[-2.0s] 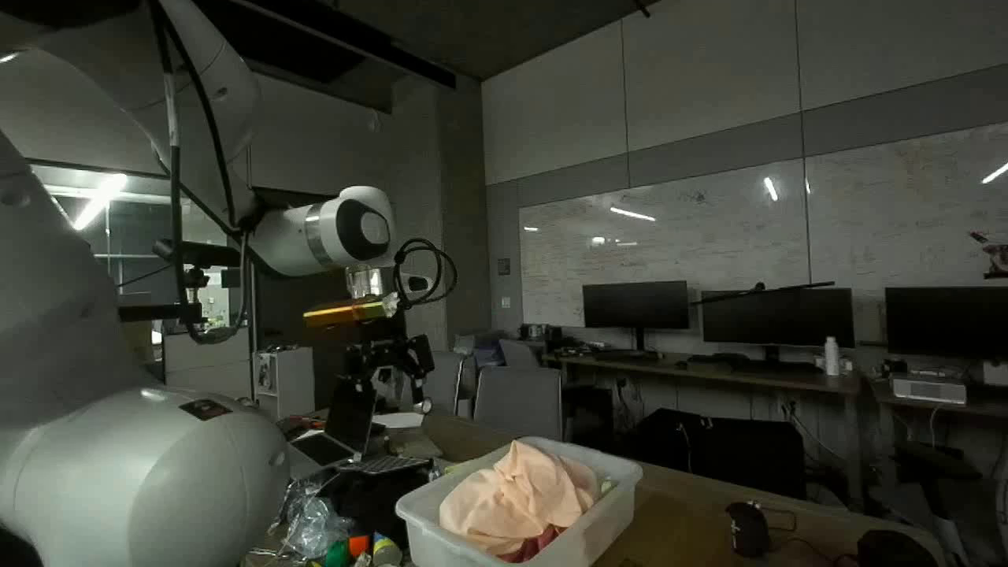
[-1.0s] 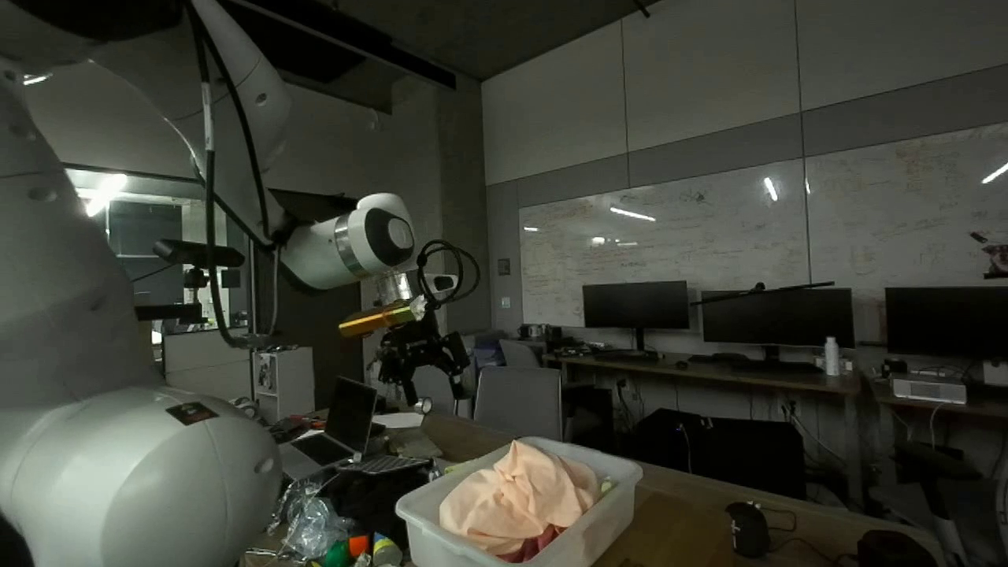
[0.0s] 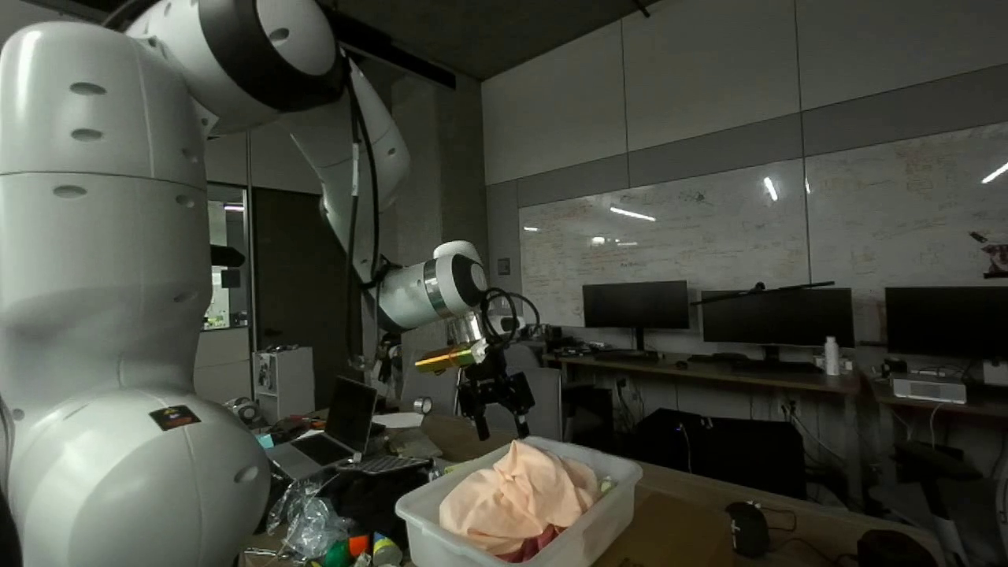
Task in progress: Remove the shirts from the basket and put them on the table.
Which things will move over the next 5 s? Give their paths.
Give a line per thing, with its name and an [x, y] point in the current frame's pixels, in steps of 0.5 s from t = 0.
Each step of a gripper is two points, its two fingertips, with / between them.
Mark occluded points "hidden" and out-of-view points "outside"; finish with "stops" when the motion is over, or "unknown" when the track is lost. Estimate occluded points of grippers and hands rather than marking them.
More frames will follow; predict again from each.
peach shirt: [518, 499] [518, 501] [518, 503] [518, 505] [513, 502] [510, 485] [499, 432] [485, 381] [455, 367] [413, 374] [391, 501]
gripper: [525, 435]/[487, 439] [538, 466]/[501, 464] [539, 488]/[503, 480] [533, 495]/[512, 489] [515, 492]/[511, 491] [501, 457]/[496, 455] [499, 399]/[494, 399] [479, 335]/[474, 336] [449, 319]/[444, 321] [409, 327]/[404, 329] [398, 346]/[378, 354]

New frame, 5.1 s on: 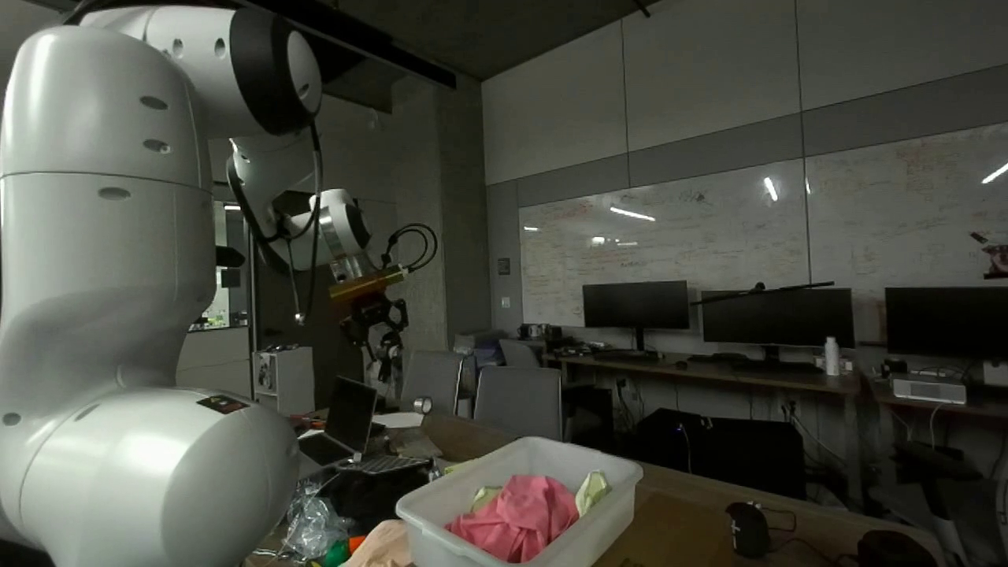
gripper: [402, 347]/[376, 357] [452, 345]/[414, 360] [502, 377]/[462, 386] [517, 424]/[478, 424] [515, 457]/[480, 447] [523, 477]/[488, 464] [521, 493]/[488, 478] [521, 507]/[489, 490] [537, 524]/[505, 507] [533, 531]/[516, 522] [520, 519]/[515, 517]

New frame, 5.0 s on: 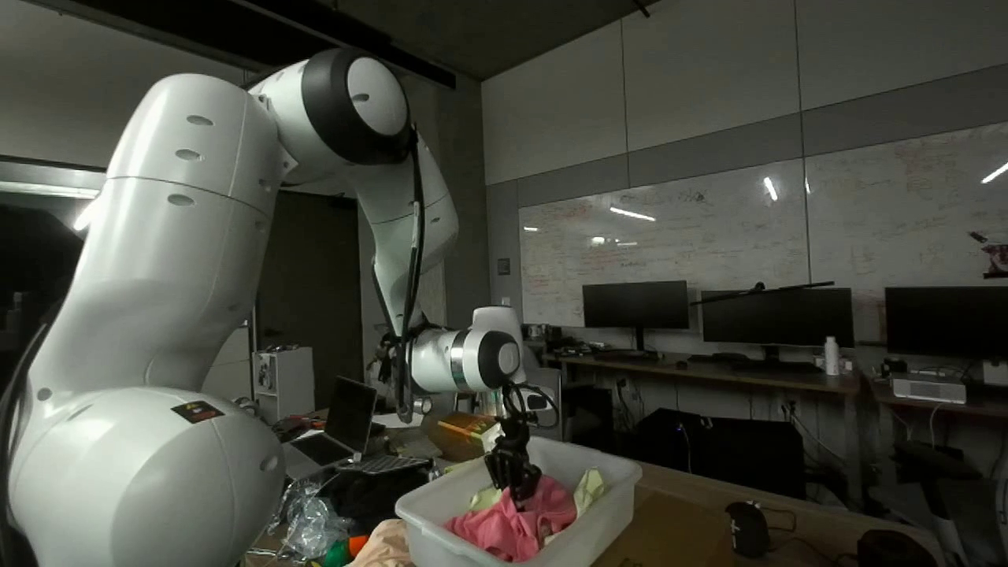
pink shirt: [513, 521] [503, 466] [492, 410] [481, 356] [466, 306] [440, 299] [408, 319] [389, 352] [393, 429] [402, 517] [405, 547]
pale yellow shirt: [537, 506] [524, 486] [511, 466] [498, 441] [484, 394] [457, 385] [421, 401] [385, 434] [381, 480] [385, 529] [386, 545]
gripper: [520, 519]/[515, 517] [521, 472]/[516, 471] [510, 396]/[505, 396] [485, 327]/[481, 329] [468, 273]/[464, 276] [451, 266]/[446, 269] [414, 295]/[409, 298] [389, 307]/[381, 312] [398, 301]/[370, 321] [443, 301]/[409, 326] [464, 336]/[426, 359]

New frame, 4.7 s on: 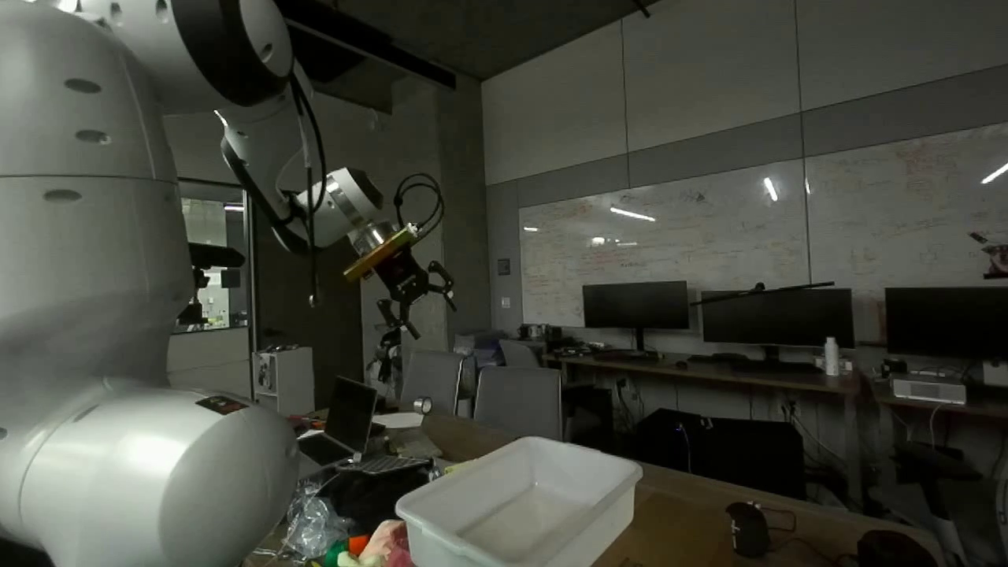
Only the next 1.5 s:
gripper: [456, 308]/[421, 334] [461, 349]/[421, 369] [456, 378]/[415, 395] [462, 367]/[424, 382]

